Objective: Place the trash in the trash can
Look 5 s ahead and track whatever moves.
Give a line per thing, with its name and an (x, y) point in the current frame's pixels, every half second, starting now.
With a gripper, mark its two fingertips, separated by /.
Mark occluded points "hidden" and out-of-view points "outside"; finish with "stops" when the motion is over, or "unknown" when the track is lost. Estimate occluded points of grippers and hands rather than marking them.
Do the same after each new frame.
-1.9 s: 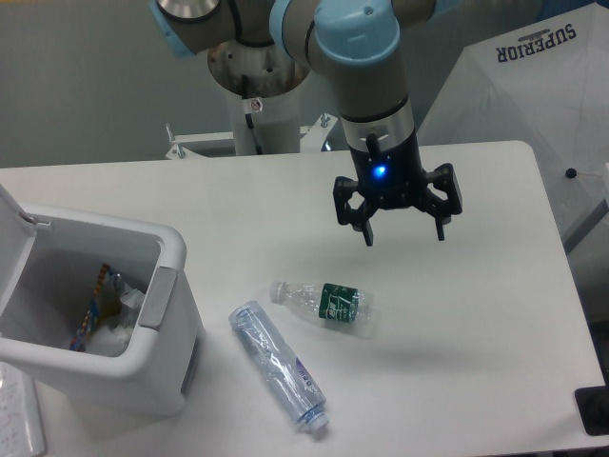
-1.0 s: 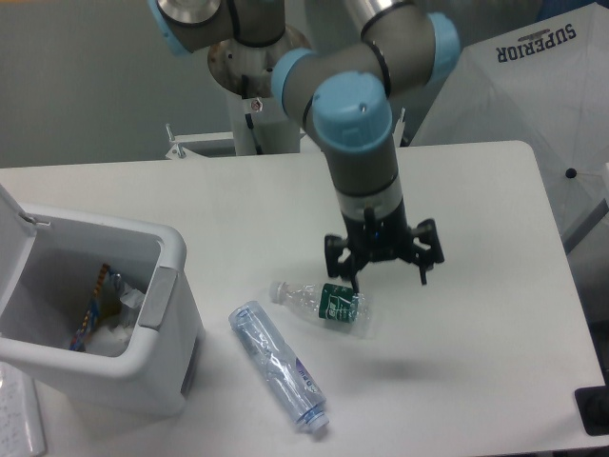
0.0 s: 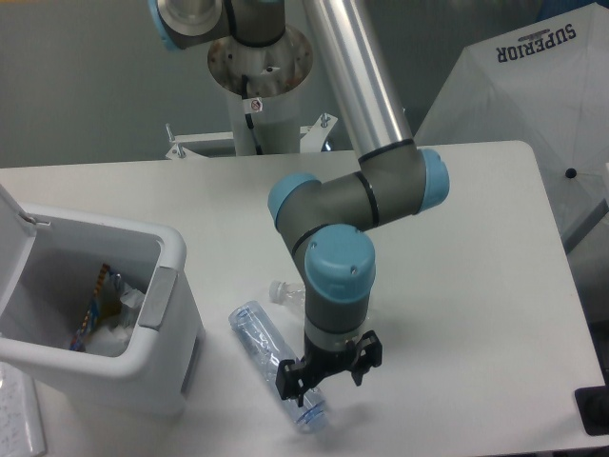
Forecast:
clear bluish plastic bottle: (279, 367) (279, 367) (279, 367) (279, 367) (280, 365) (282, 362) (286, 360) (318, 368) (373, 359) (341, 315) (186, 295)
gripper: (358, 384)/(304, 403) (340, 390)/(290, 409) (337, 394)/(287, 414) (338, 394)/(288, 413) (332, 397)/(290, 413) (325, 399)/(292, 412) (323, 399)/(292, 411) (358, 411)/(324, 424) (462, 409)/(417, 427) (431, 330)/(376, 349) (224, 325)/(157, 334)

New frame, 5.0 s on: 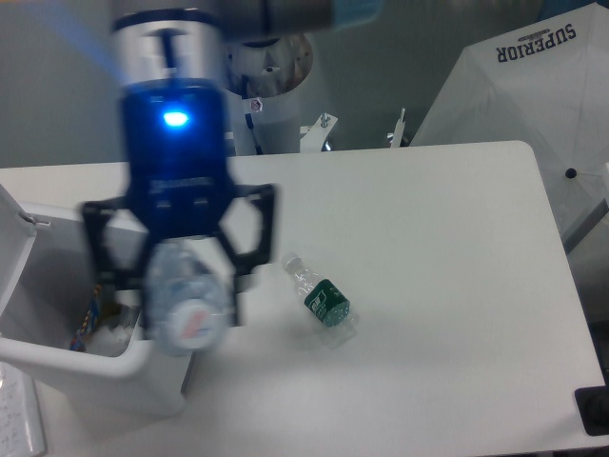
clear bluish plastic bottle: (186, 295) (70, 300) (106, 323) (116, 329) stops
gripper: (224, 325)/(157, 334) (93, 344)/(31, 346) (106, 329)/(6, 329) (311, 300)/(227, 323) (408, 275)/(354, 308) (391, 253)/(352, 286) (382, 272)/(346, 305) (376, 277)/(343, 311) (371, 281)/(339, 315) (363, 287)/(333, 319) (361, 294)/(336, 320)

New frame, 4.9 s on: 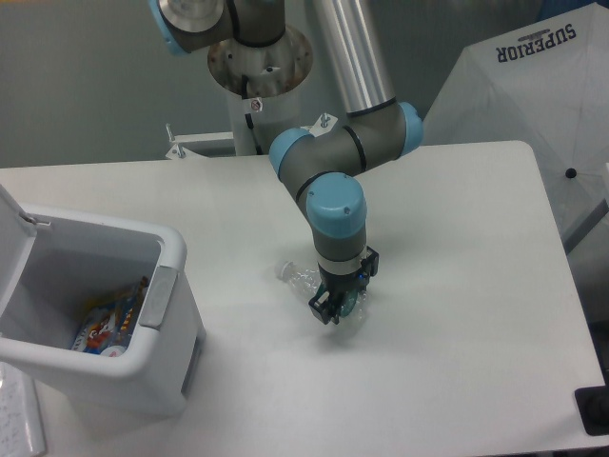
plastic bottle with green label: (325, 292) (327, 293) (332, 296) (339, 300) (347, 304) (381, 325) (395, 342) (373, 333) (334, 298) (221, 283) (98, 301)
gripper: (361, 294)/(336, 320) (362, 296)/(338, 321) (361, 297)/(338, 321) (361, 298)/(339, 320) (366, 302)/(344, 324) (417, 332)/(390, 358) (446, 355)/(406, 380) (410, 350)/(359, 371) (378, 315)/(323, 338) (260, 298)/(195, 314) (115, 321)/(50, 326)

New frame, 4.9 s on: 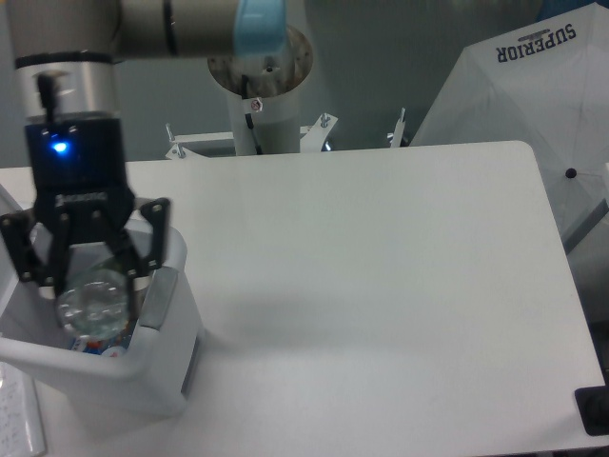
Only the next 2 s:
plastic bottle with green label: (98, 298) (98, 313) (98, 317) (109, 306) (119, 304)
gripper: (141, 314)/(75, 321) (92, 323)/(29, 325) (104, 295)/(16, 298) (321, 284)/(244, 306) (351, 280)/(277, 294)

